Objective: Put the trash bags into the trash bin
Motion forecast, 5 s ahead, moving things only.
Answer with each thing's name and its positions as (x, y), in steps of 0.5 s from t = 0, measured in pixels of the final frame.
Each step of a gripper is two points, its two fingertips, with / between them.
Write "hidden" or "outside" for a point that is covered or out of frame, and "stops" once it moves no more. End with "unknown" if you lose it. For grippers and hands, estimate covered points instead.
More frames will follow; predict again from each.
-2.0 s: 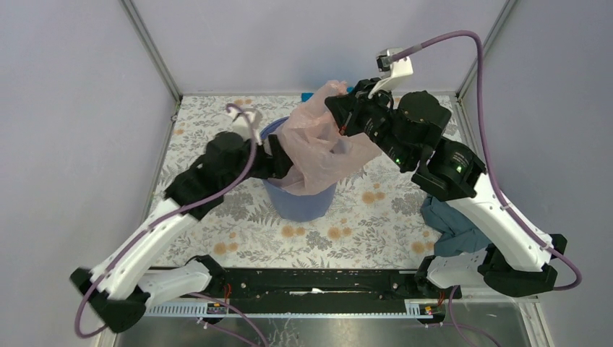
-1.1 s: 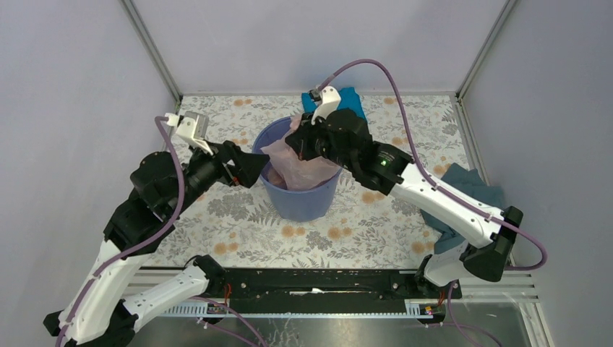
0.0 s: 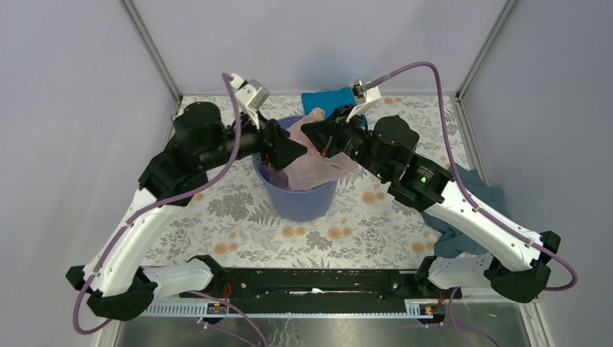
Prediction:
pink translucent trash bag: (310, 153) (309, 154) (308, 156) (306, 156) (305, 156) (305, 156) (304, 156) (299, 154) (300, 160) (301, 165) (304, 162)
robot's left gripper: (291, 134)/(307, 148) (305, 147)/(306, 148) (297, 147)/(297, 147) (289, 150)/(289, 150) (291, 148)/(291, 148) (291, 149)/(291, 149) (282, 148)/(282, 148) (238, 166)/(238, 166) (243, 182)/(243, 182) (254, 190)/(254, 190) (251, 190)/(251, 190)
robot's right gripper: (302, 125)/(303, 125) (300, 129)/(306, 126) (301, 136)/(318, 130) (304, 138)/(321, 132) (310, 142)/(327, 135) (302, 142)/(316, 137) (307, 138)/(309, 137) (366, 127)/(366, 127) (356, 153)/(372, 150) (340, 173)/(364, 169) (358, 152)/(359, 152)

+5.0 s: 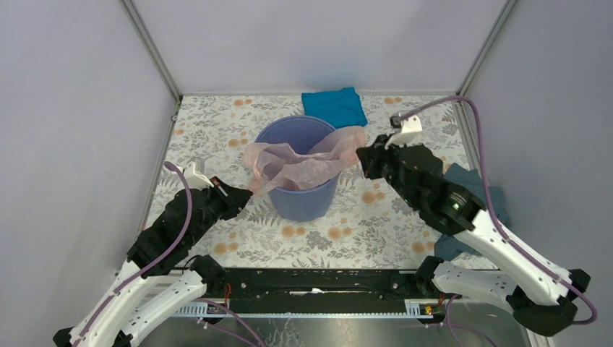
pink translucent trash bag: (305, 162) (302, 160) (303, 162) (303, 162) (303, 161) (304, 158) (302, 156) (302, 160) (302, 164) (303, 171) (307, 175)
robot's left gripper: (251, 191)/(251, 191) (254, 194)/(254, 194) (261, 196)/(261, 196) (262, 197)/(262, 197) (256, 199)/(260, 197) (233, 174)/(255, 169) (235, 171)/(258, 165) (239, 178)/(245, 176) (249, 186)/(249, 186) (249, 202)/(249, 202) (248, 203)/(254, 200)
robot's right gripper: (359, 149)/(359, 149) (362, 139)/(384, 137) (365, 162)/(388, 153) (336, 160)/(347, 161) (333, 157)/(346, 159) (339, 158)/(346, 158) (337, 159)/(355, 160) (340, 160)/(345, 160) (349, 164)/(349, 164) (355, 181)/(355, 181) (354, 182)/(358, 182)

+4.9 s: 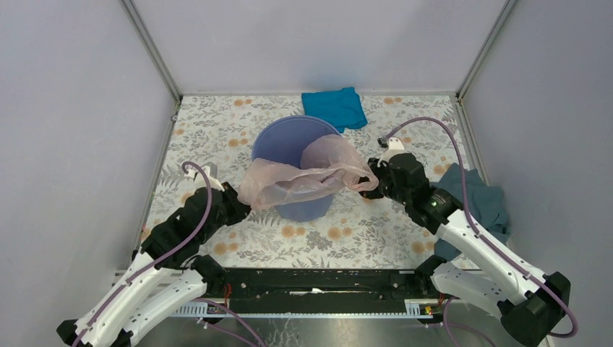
pink translucent trash bag: (306, 174) (308, 175) (306, 178) (308, 177) (305, 172) (299, 165) (292, 157) (296, 162) stops
robot's left gripper: (249, 203)/(253, 201) (230, 204)/(251, 196) (209, 178)/(236, 177) (232, 181)/(261, 182) (236, 176)/(251, 175) (236, 152)/(252, 151) (235, 138)/(248, 135) (228, 142)/(248, 138) (234, 143)/(248, 139) (239, 134)/(247, 132) (249, 142)/(253, 140)
robot's right gripper: (352, 182)/(355, 182) (369, 192)/(391, 182) (355, 186)/(375, 169) (359, 168)/(382, 157) (360, 149)/(368, 147) (353, 134)/(357, 133) (352, 124)/(357, 123) (347, 124)/(353, 123) (345, 123)/(351, 122) (343, 124)/(349, 123) (340, 130)/(345, 129)

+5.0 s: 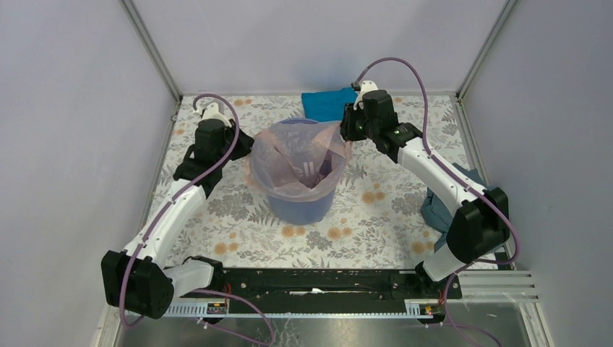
pink translucent trash bag: (298, 161) (302, 161) (303, 161) (306, 161) (308, 161) stops
robot's left gripper: (250, 142)/(253, 140) (255, 166)/(257, 165) (261, 190)/(261, 190) (239, 185)/(251, 178) (232, 178)/(250, 165) (257, 188)/(265, 178) (264, 188)/(268, 182) (271, 194)/(273, 189) (275, 204)/(277, 200) (249, 198)/(264, 182) (240, 141)/(260, 133)
robot's right gripper: (339, 129)/(345, 129) (346, 154)/(352, 154) (340, 161)/(352, 161) (346, 154)/(370, 154) (359, 147)/(380, 151) (356, 148)/(376, 153) (364, 128)/(387, 131) (353, 166)/(361, 170) (349, 171)/(359, 174) (367, 159)/(390, 162) (371, 164)/(395, 165)

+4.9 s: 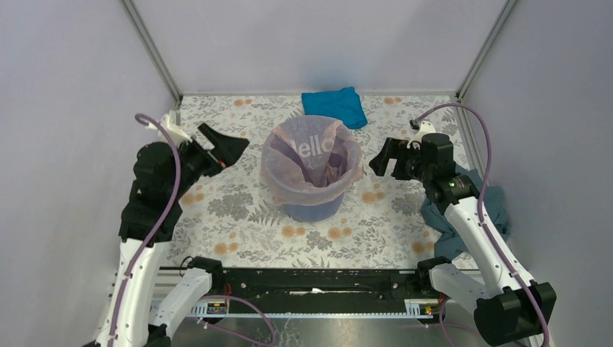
pink translucent trash bag: (311, 160) (312, 159) (312, 158) (313, 160) (314, 159) (314, 159) (313, 159) (296, 152) (256, 140) (216, 130) (192, 120)
blue plastic trash bin: (310, 168) (311, 167) (311, 166) (312, 168) (313, 167) (313, 167) (312, 166) (296, 161) (256, 150) (217, 141) (193, 130)
robot's left gripper: (230, 150)/(249, 139) (309, 147)/(335, 149) (302, 136)/(321, 135) (309, 144)/(336, 148) (309, 171)/(332, 176) (306, 159)/(332, 163) (261, 145)/(287, 153) (206, 177)/(232, 185) (180, 183)/(206, 191) (173, 184)/(200, 191) (178, 182)/(204, 188)
robot's right gripper: (370, 163)/(394, 165) (371, 168)/(395, 169) (371, 169)/(395, 170) (370, 172)/(394, 173) (362, 181)/(383, 183) (359, 187)/(378, 189) (342, 197)/(357, 196) (325, 195)/(340, 185) (272, 194)/(284, 177) (240, 188)/(251, 172) (204, 192)/(215, 174)

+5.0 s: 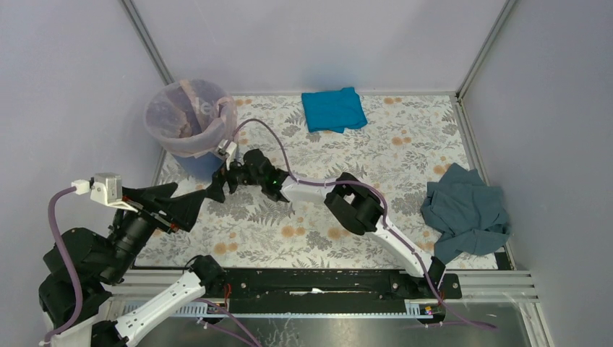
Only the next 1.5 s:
robot's left gripper: (178, 182)/(205, 188) (188, 180)/(213, 184) (184, 162)/(209, 161) (181, 154)/(205, 151)
robot's right gripper: (202, 194)/(213, 177) (259, 206)/(278, 192) (344, 159)/(375, 149) (374, 152)/(404, 139)

